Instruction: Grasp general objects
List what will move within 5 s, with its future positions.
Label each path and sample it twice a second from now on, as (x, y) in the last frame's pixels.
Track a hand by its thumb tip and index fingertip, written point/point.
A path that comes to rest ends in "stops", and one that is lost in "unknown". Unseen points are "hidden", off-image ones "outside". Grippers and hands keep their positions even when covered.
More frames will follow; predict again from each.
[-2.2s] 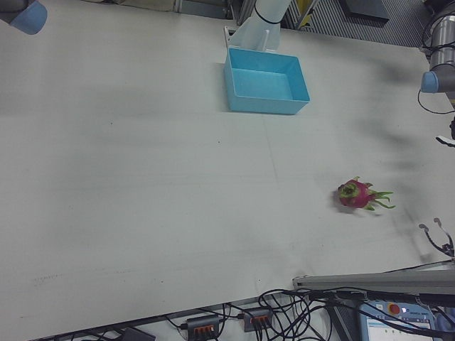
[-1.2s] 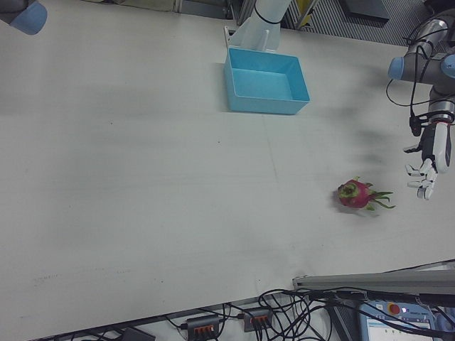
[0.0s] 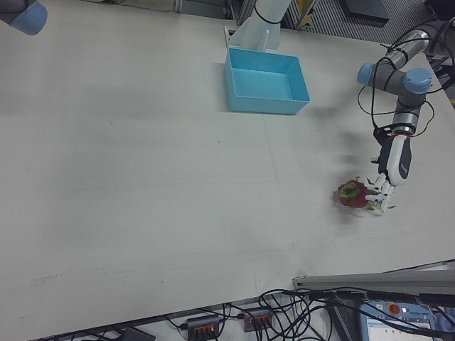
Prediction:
pink dragon fruit: (359, 195) (359, 195) (357, 194) (355, 193) (353, 193) (353, 193) (352, 192) (351, 190) (347, 183) (340, 171) (334, 159)
white five-fingered robot hand: (371, 161)/(366, 178) (365, 167)/(357, 184) (362, 170)/(354, 187) (360, 174)/(352, 191) (358, 175)/(351, 192) (358, 175)/(350, 191) (356, 176)/(349, 194) (354, 177)/(348, 196) (350, 171)/(341, 190) (343, 159)/(328, 177) (336, 148)/(316, 164)

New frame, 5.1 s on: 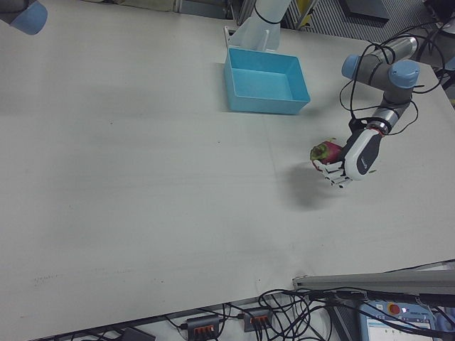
pink dragon fruit: (333, 156) (315, 95) (303, 73) (292, 56) (288, 48) (288, 46) (289, 45) (283, 53) (274, 65) (266, 76) (266, 76)
white five-fingered robot hand: (335, 146)/(314, 161) (317, 82)/(293, 93) (303, 58)/(280, 64) (289, 41)/(269, 42) (284, 33)/(265, 33) (284, 32)/(265, 31) (285, 30)/(266, 30) (284, 31)/(266, 29) (283, 33)/(265, 29) (285, 39)/(269, 34) (312, 76)/(300, 76)

